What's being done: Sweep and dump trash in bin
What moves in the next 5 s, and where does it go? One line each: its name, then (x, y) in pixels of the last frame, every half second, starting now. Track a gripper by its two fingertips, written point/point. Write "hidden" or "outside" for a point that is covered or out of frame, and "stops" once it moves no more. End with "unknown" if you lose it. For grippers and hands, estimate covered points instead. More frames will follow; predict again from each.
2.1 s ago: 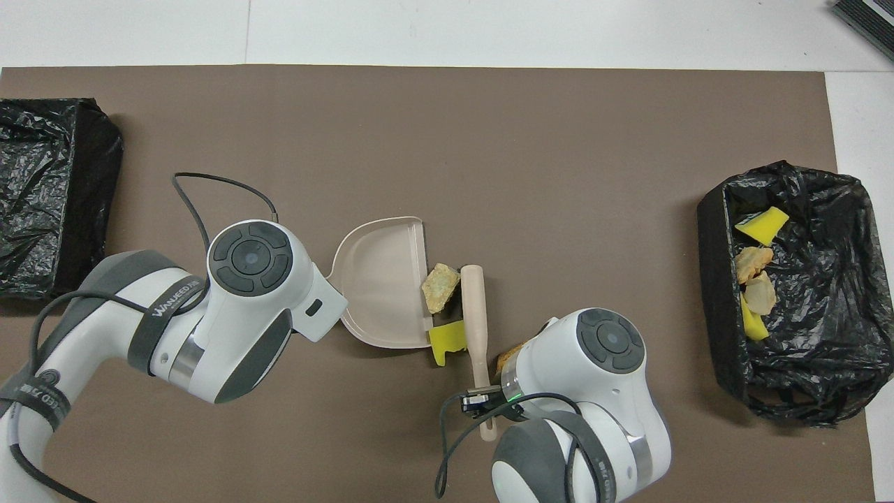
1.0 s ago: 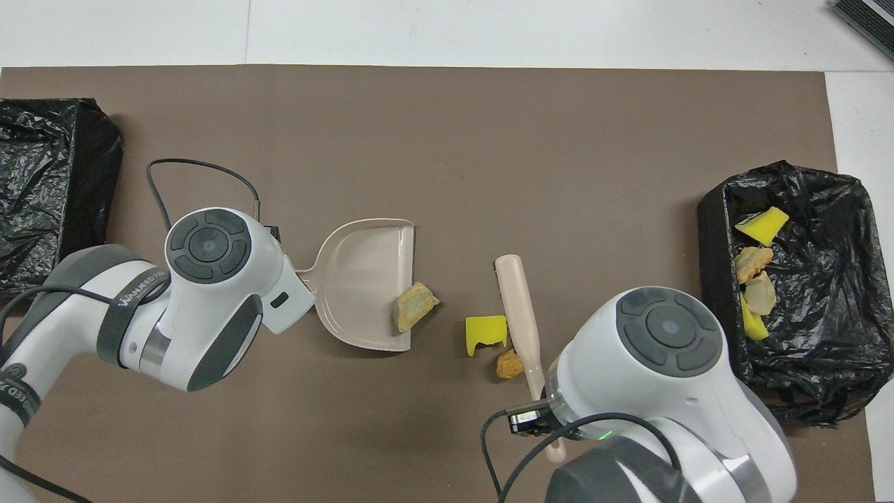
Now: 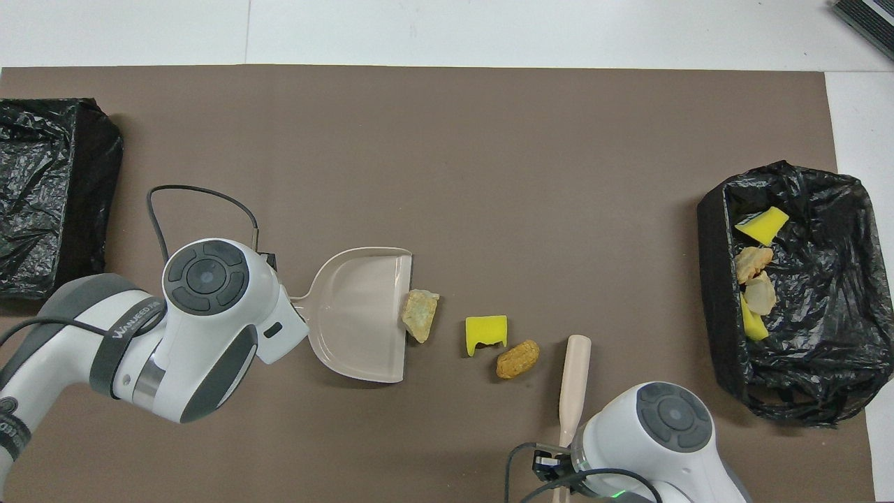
beige dustpan: (349, 310) (351, 309) (352, 308) (356, 305) (358, 303) (358, 299) (358, 299) (358, 298) (357, 296) (353, 295) (345, 289)
beige hand brush: (570, 419) (535, 389) (485, 353) (431, 329) (395, 324) (381, 335) (468, 333) (480, 341) (435, 351) (400, 361) (430, 369)
yellow sponge piece: (486, 333) (486, 333) (442, 303) (408, 269) (393, 264) (405, 260) (402, 261) (401, 260) (399, 258) (391, 258) (386, 253)
pale bread chunk: (420, 314) (420, 314) (409, 312) (378, 309) (369, 306) (373, 302) (374, 302) (373, 301) (369, 299) (351, 299) (347, 294)
orange-brown nugget: (517, 359) (509, 356) (461, 334) (417, 307) (410, 303) (437, 303) (429, 303) (431, 303) (411, 307) (374, 314) (372, 308)
robot's right gripper: (570, 487)/(554, 483) (527, 454)/(513, 449) (484, 412)/(469, 410) (427, 394)/(413, 393) (394, 393)/(379, 392) (386, 408)/(369, 409) (481, 405)/(464, 407) (518, 393)/(503, 395) (426, 415)/(411, 415) (400, 425)/(385, 425) (444, 444)/(427, 447)

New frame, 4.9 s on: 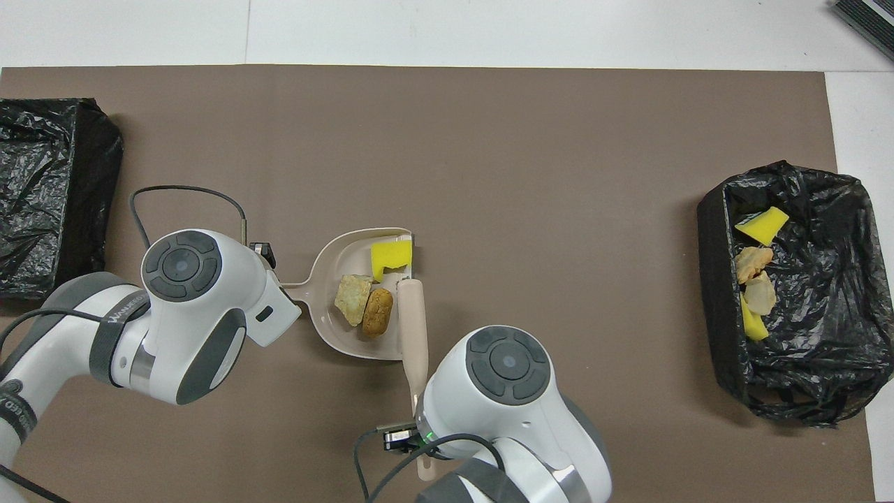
beige dustpan: (351, 293) (315, 266) (237, 234) (118, 200) (4, 162) (3, 197) (1, 171) hidden hidden hidden (21, 173)
beige hand brush: (418, 374) (503, 338) (566, 323) (544, 344) (459, 379) (422, 398) (412, 412) (425, 398) stops
yellow sponge piece: (391, 257) (354, 226) (273, 187) (144, 145) (4, 105) hidden hidden (4, 181) (15, 175) (15, 175) hidden
pale bread chunk: (352, 298) (316, 272) (240, 241) (145, 218) hidden hidden hidden hidden hidden (20, 222) hidden
orange-brown nugget: (377, 312) (343, 285) (269, 253) (148, 221) (8, 190) hidden hidden (19, 260) (17, 259) (21, 265) (21, 265)
robot's left gripper: (270, 300)/(271, 281) (252, 287)/(252, 268) (151, 259)/(147, 239) (10, 246)/(4, 225) outside outside outside outside outside outside outside
robot's right gripper: (431, 445)/(414, 447) (520, 413)/(502, 416) (608, 384)/(590, 387) (566, 408)/(549, 411) (479, 446)/(462, 448) (428, 462)/(412, 462) (424, 477)/(408, 479) (433, 460)/(417, 461) (437, 458)/(415, 458) (455, 449)/(400, 452) (504, 366)/(446, 368)

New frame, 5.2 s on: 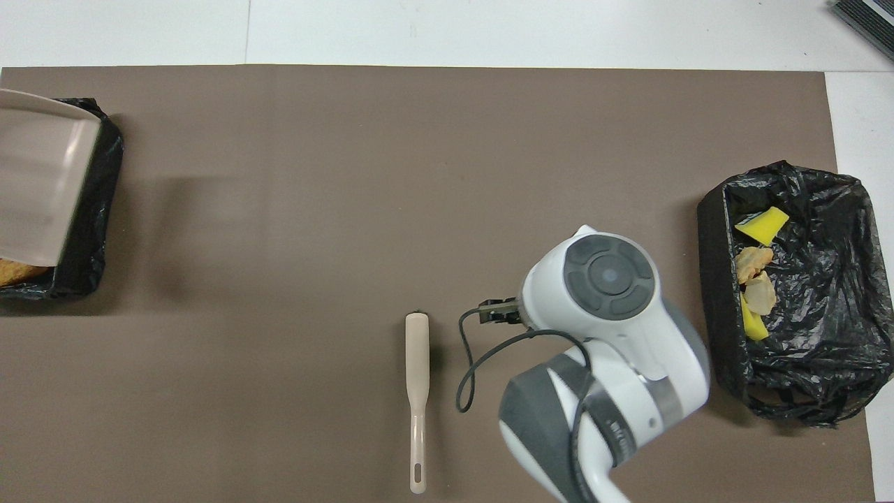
beige dustpan: (21, 173) (173, 188) (299, 187) (369, 187) (398, 193) (406, 193) (418, 208) (421, 214) stops
robot's left gripper: outside (53, 191)/(54, 167) (229, 235)/(219, 216) (331, 258)/(313, 247) (383, 274)/(364, 268) (405, 259)/(386, 258) (416, 270)/(398, 268) (435, 272)/(400, 271) (406, 244)/(352, 242) (260, 209)/(198, 198) (118, 236)/(43, 219)
robot's right gripper: (556, 312)/(498, 316) (690, 241)/(629, 246) (803, 233)/(727, 236) (875, 237)/(786, 244) (882, 263)/(796, 267) (880, 267)/(796, 275) (872, 276)/(786, 278) (868, 279)/(784, 281) stops

